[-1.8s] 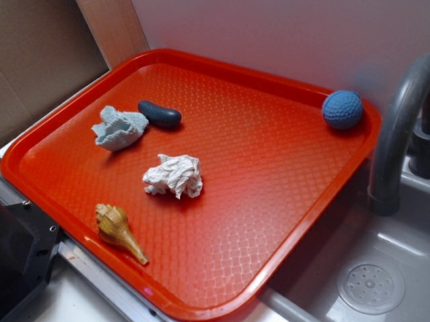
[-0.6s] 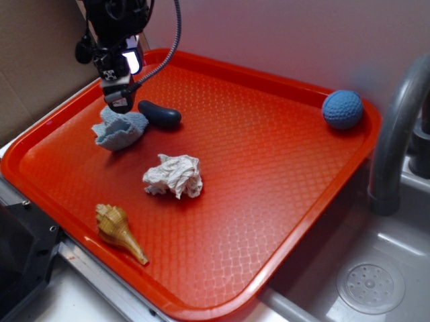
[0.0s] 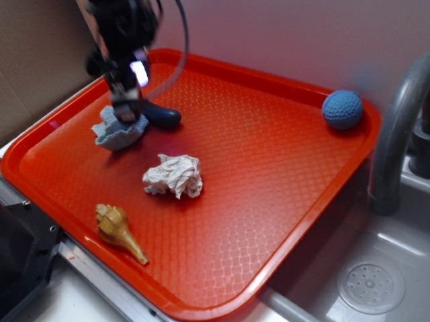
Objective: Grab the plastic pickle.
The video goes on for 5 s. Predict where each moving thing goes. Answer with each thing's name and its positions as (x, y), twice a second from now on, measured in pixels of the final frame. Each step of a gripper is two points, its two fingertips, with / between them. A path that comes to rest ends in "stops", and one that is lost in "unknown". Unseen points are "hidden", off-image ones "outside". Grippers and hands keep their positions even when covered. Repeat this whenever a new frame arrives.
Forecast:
dark green plastic pickle: (159, 115) (148, 125) (148, 124) (144, 122) (134, 123) (124, 125) (122, 126) (126, 126) (152, 119) (167, 114) (167, 114)
light blue cloth: (120, 129) (112, 132) (111, 131) (108, 131) (99, 135) (89, 138) (87, 139) (88, 139) (89, 142) stops
robot's right gripper: (138, 65)/(135, 93) (182, 115)/(175, 146) (188, 116)/(185, 136) (170, 112)/(169, 125) (100, 49)/(103, 64) (84, 46)/(91, 54) (99, 53)/(104, 70) (136, 73)/(122, 108) (147, 88)/(130, 121) (147, 100)/(128, 131) (150, 105)/(128, 135)

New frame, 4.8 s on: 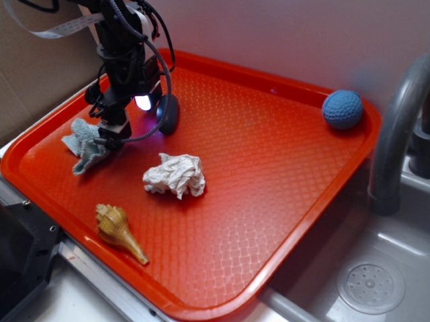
dark green plastic pickle: (167, 114) (167, 114) (167, 114) (168, 114) (170, 114) (173, 115) (175, 116) (175, 116) (163, 150) (162, 154) (161, 154)
robot's right gripper: (150, 102)/(128, 133) (134, 84)/(118, 109) (112, 48)/(107, 63) (128, 63)/(147, 63) (150, 87)/(179, 79) (169, 101)/(203, 96) (177, 112)/(212, 109) (186, 111)/(211, 110) (193, 112)/(204, 112) (192, 112)/(201, 113) (139, 70)/(151, 66)

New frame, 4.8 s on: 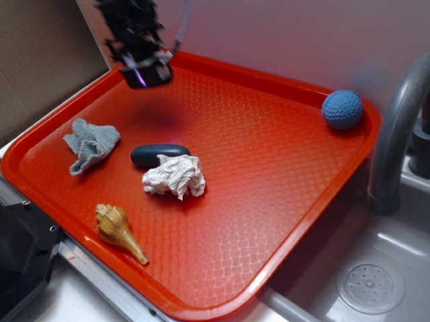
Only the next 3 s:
dark green plastic pickle: (161, 155) (162, 152) (163, 151) (163, 153) (161, 148) (160, 142) (158, 136)
crumpled white paper: (176, 176) (176, 176) (175, 178) (173, 181) (177, 177) (183, 171) (189, 166)
robot's right gripper: (172, 99)/(180, 98) (108, 74)/(129, 66) (140, 115)/(159, 130) (142, 133)/(133, 167) (152, 149)/(132, 185) (160, 150)/(151, 175) (151, 142)/(146, 161)

